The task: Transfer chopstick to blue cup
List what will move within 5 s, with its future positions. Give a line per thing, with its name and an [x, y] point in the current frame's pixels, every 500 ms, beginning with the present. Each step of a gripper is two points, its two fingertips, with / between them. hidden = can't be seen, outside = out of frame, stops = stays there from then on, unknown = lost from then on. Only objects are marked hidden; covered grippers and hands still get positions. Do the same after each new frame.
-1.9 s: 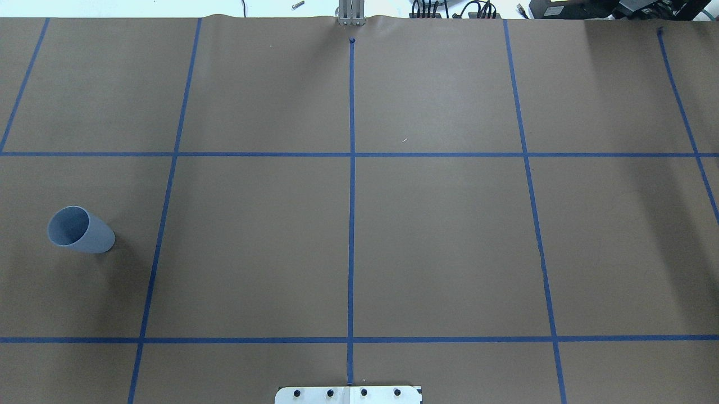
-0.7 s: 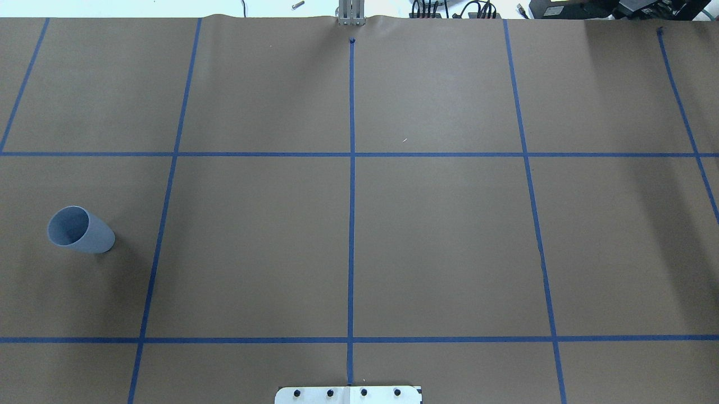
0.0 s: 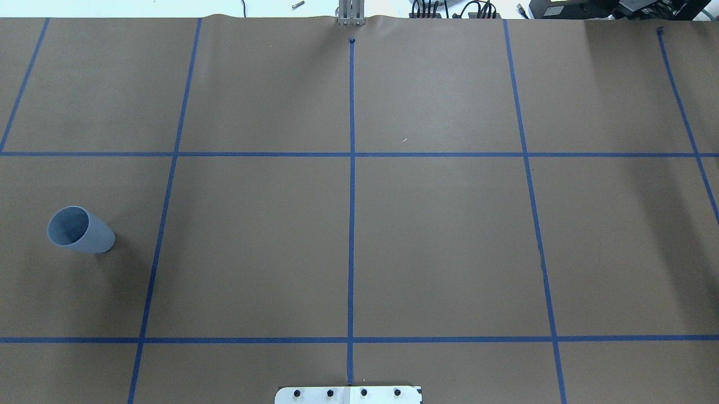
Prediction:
blue cup: [81, 230] [81, 230] [81, 230] [81, 230] [81, 230] [81, 230] [87, 223] [118, 189] [149, 154] [281, 137] [356, 149]
robot's left gripper: outside outside outside/[19, 171] [16, 207]/[60, 203] [26, 217]/[68, 215] [31, 223]/[73, 221] [53, 229]/[71, 228] [60, 219]/[62, 219] [120, 162]/[122, 161] [262, 141]/[264, 140] [336, 153]/[338, 152]

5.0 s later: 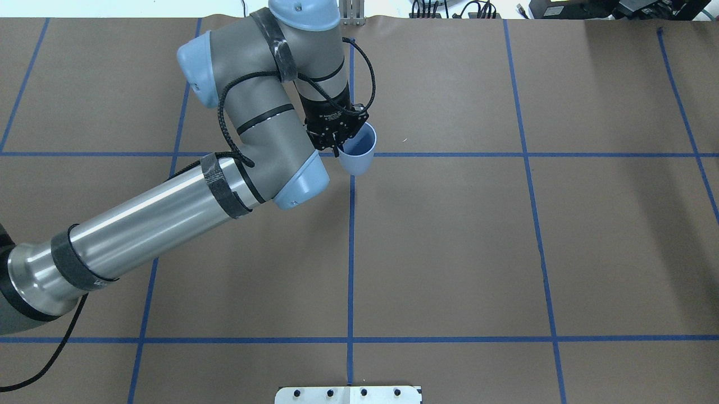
blue cup: [356, 148] [354, 158] [351, 167] stops
robot's left gripper: [335, 152]/[337, 151] [339, 167]/[340, 166] [330, 173]/[333, 172] [322, 169]/[349, 160] [254, 150]/[300, 138] [215, 143]/[264, 133] [213, 142]/[262, 133] [213, 143]/[261, 134] stops

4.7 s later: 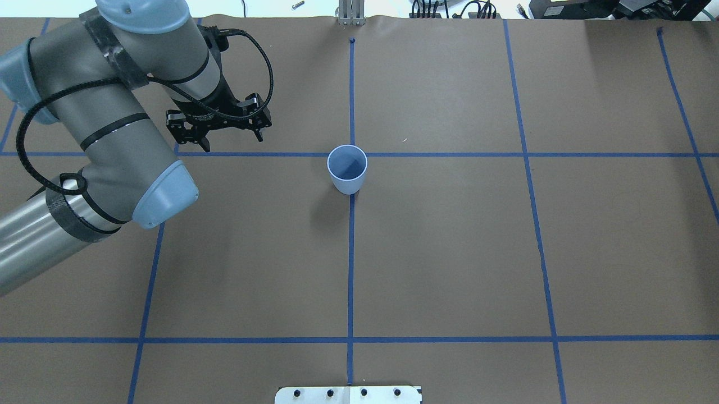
pink chopstick: hidden hidden hidden hidden hidden hidden hidden [691, 50] [594, 55] [479, 89] [406, 132]
robot's left gripper: [210, 146]/[258, 137] [210, 147]/[258, 138] [210, 146]/[258, 137] [210, 146]/[258, 136] [206, 148]/[255, 138] [205, 148]/[254, 139] [197, 152]/[246, 142] [179, 148]/[228, 140] [130, 129]/[181, 124] [63, 116]/[114, 116] [44, 112]/[94, 113]
robot's right gripper: outside outside outside outside outside outside outside outside [651, 56]/[654, 53] [520, 100]/[523, 97] [449, 146]/[453, 142]

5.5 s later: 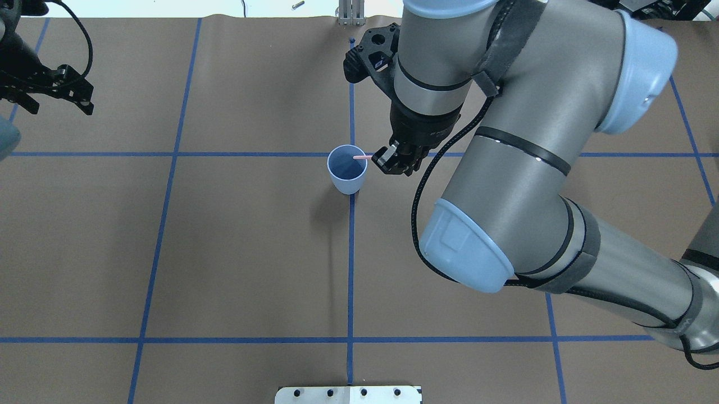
pink chopstick: [365, 157] [351, 168] [347, 175] [348, 177] stops
robot's left gripper: [38, 109]/[89, 110] [37, 109]/[88, 110] [36, 109]/[87, 111] [36, 109]/[87, 110] [32, 106]/[83, 108] [17, 105]/[69, 107] outside outside outside outside outside
robot's right gripper: [409, 169]/[413, 166] [391, 182]/[395, 179] [380, 186]/[384, 183] [371, 188]/[387, 176] [378, 155]/[423, 132] [530, 87]/[583, 79] [717, 91]/outside outside outside outside outside

